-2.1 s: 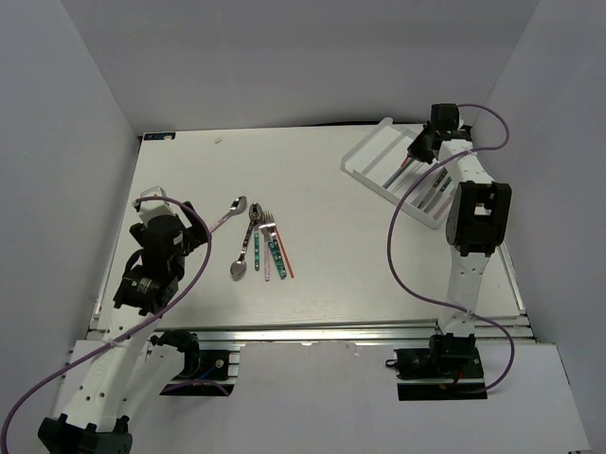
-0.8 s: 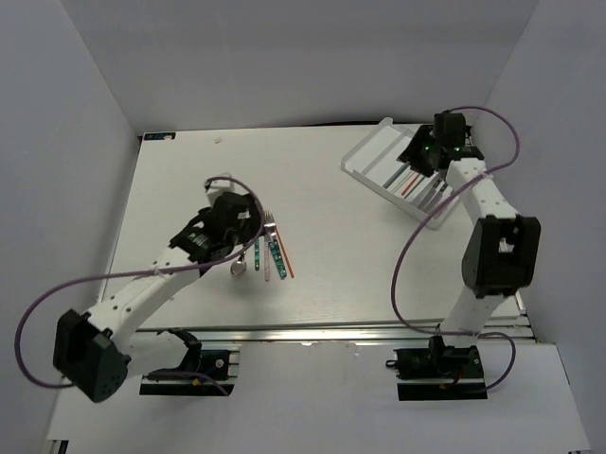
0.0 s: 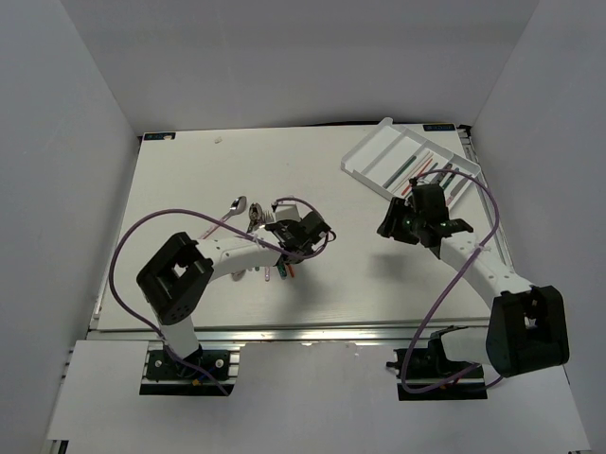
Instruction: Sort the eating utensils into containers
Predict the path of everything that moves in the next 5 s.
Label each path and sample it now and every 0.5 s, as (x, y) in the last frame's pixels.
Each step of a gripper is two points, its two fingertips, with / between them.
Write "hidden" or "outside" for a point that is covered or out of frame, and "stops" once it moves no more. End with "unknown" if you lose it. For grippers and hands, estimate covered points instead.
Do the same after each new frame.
orange chopstick: (284, 251) (287, 250) (289, 249) (303, 253) (308, 260) (313, 262) (317, 261) (315, 265) (314, 267) (327, 258) (347, 221)
robot's left gripper: (290, 251)/(301, 247) (285, 258)/(296, 255) (291, 260)/(295, 258) (306, 261)/(306, 261) (312, 272)/(312, 272) (312, 274)/(315, 274) (319, 275)/(319, 275) (318, 276)/(318, 276) (317, 277)/(317, 277) (326, 270)/(326, 270) (288, 254)/(320, 255)
robot's right gripper: (379, 231)/(393, 234) (380, 233)/(393, 236) (381, 231)/(394, 234) (372, 230)/(387, 234) (362, 231)/(380, 236) (366, 234)/(384, 239) (368, 230)/(387, 234) (364, 230)/(382, 234) (333, 243)/(349, 248) (318, 254)/(322, 256) (338, 216)/(338, 216)

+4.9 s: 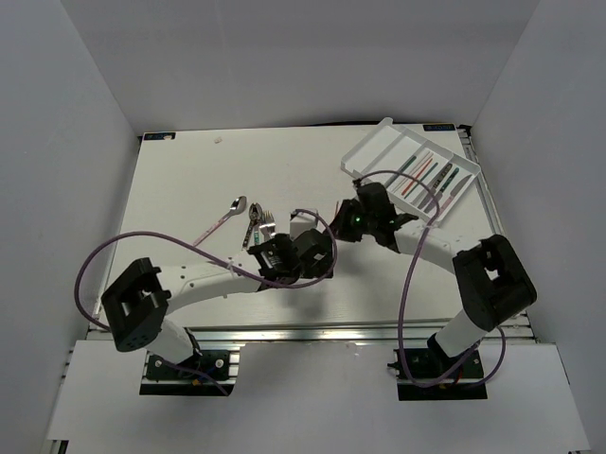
orange chopstick: (334, 233) (385, 183) (407, 173) stops
green-handled fork: (272, 245) (272, 245) (272, 245) (272, 245) (272, 245) (272, 245) (272, 245) (270, 244) (270, 244) (273, 228) (329, 183)
robot's left gripper: (297, 262)/(329, 264) (233, 233)/(268, 230) (211, 235)/(245, 233) (203, 236)/(236, 235) (156, 239)/(186, 224) (162, 238)/(194, 224) (169, 237)/(201, 224) stops
robot's right gripper: (325, 233)/(325, 233) (396, 157)/(396, 157) (410, 167)/(410, 167) (411, 162)/(423, 172) (338, 180)/(356, 182) (279, 236)/(287, 234) (266, 246)/(274, 242) (269, 248)/(272, 247) (270, 250)/(273, 249) (273, 246)/(274, 246) (327, 179)/(329, 180)

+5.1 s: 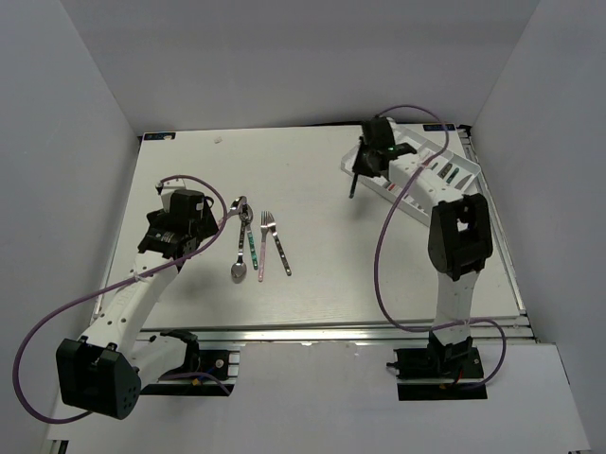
green-handled fork: (360, 165) (395, 155) (387, 159) stops
dark-handled fork: (278, 243) (278, 243) (278, 243) (278, 243) (278, 243) (280, 243) (283, 243) (306, 206) (375, 156) (391, 160) (392, 161)
pink-handled fork: (263, 246) (263, 246) (263, 246) (263, 246) (263, 246) (265, 246) (270, 247) (279, 238) stops
robot's right gripper: (355, 171)/(357, 171) (393, 158)/(394, 159) (386, 150)/(396, 159) (352, 143)/(370, 149) (279, 235)/(293, 231) (282, 246)/(284, 245) (285, 246)/(287, 246) (307, 209)/(309, 209) (371, 158)/(373, 158) (391, 161)/(392, 162) (386, 143)/(395, 151)

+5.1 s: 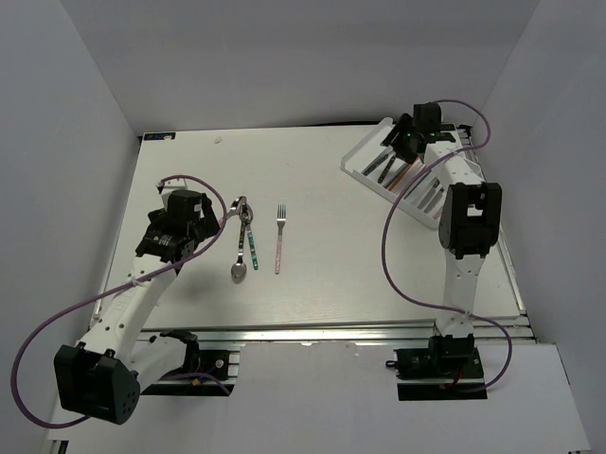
pink-handled fork: (279, 238) (279, 238) (279, 238) (283, 238) (308, 239) (337, 234) (343, 220) (368, 172) (387, 157) stops
robot's left gripper: (177, 234)/(208, 223) (234, 246)/(264, 242) (273, 252)/(287, 252) (281, 251)/(284, 251) (310, 249)/(312, 249) (334, 253)/(335, 252) (334, 252)/(339, 252) (277, 228)/(306, 226) (218, 231)/(253, 231) (215, 236)/(250, 236) (220, 231)/(252, 225)
robot's right gripper: (382, 144)/(396, 155) (349, 206)/(374, 212) (361, 234)/(387, 237) (352, 238)/(375, 239) (332, 242)/(345, 245) (325, 237)/(331, 237) (327, 237)/(328, 236) (359, 170)/(361, 172) (388, 150)/(389, 152) (393, 148)/(401, 158) (388, 136)/(410, 149)

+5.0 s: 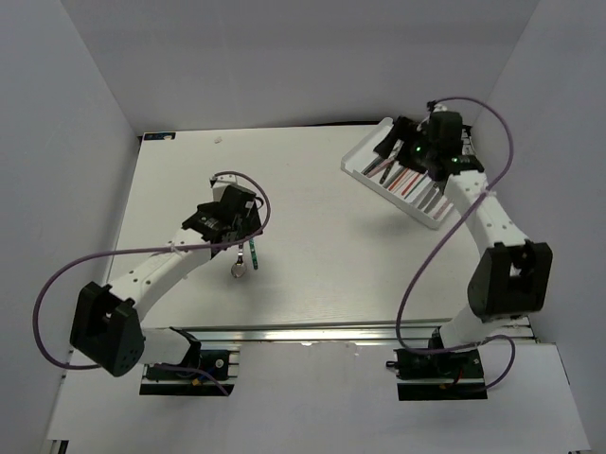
dark-handled spoon: (241, 244) (241, 244) (241, 244) (247, 243) (265, 241) (281, 243) (288, 242) (337, 180) (368, 143) (370, 145) (371, 150)
robot's left gripper: (220, 232)/(251, 226) (229, 232)/(244, 229) (237, 238)/(246, 236) (239, 243)/(242, 242) (273, 223)/(275, 223) (289, 229)/(292, 229) (291, 230)/(293, 230) (244, 225)/(275, 225) (227, 242)/(258, 244) stops
robot's right gripper: (377, 150)/(401, 160) (351, 234)/(375, 236) (346, 232)/(369, 233) (344, 229)/(365, 228) (314, 240)/(328, 239) (293, 206)/(307, 210) (286, 214)/(286, 214) (355, 146)/(356, 147) (390, 113)/(390, 114) (379, 118)/(382, 121) (378, 116)/(393, 127)

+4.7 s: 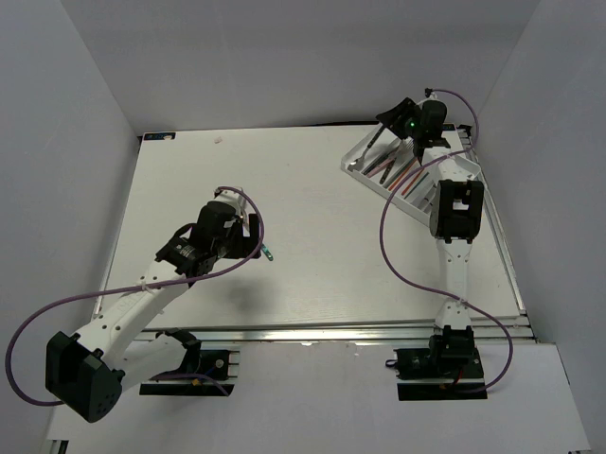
green-handled spoon: (253, 233) (253, 233) (253, 233) (253, 233) (253, 236) (254, 241) (273, 234) (288, 226) (309, 203) (346, 166) (373, 137)
robot's left gripper: (229, 242)/(260, 244) (228, 242)/(259, 244) (228, 243)/(259, 238) (238, 232)/(260, 220) (247, 237)/(255, 232) (250, 238)/(252, 236) (280, 228)/(283, 228) (291, 227)/(294, 226) (270, 216)/(299, 210) (206, 206)/(241, 198) (206, 230)/(240, 228)
robot's right gripper: (378, 117)/(386, 123) (383, 111)/(399, 123) (388, 119)/(409, 130) (361, 209)/(387, 212) (358, 219)/(383, 220) (347, 222)/(369, 220) (298, 255)/(313, 251) (284, 240)/(291, 240) (288, 235)/(288, 235) (342, 160)/(342, 160) (361, 145)/(361, 146)

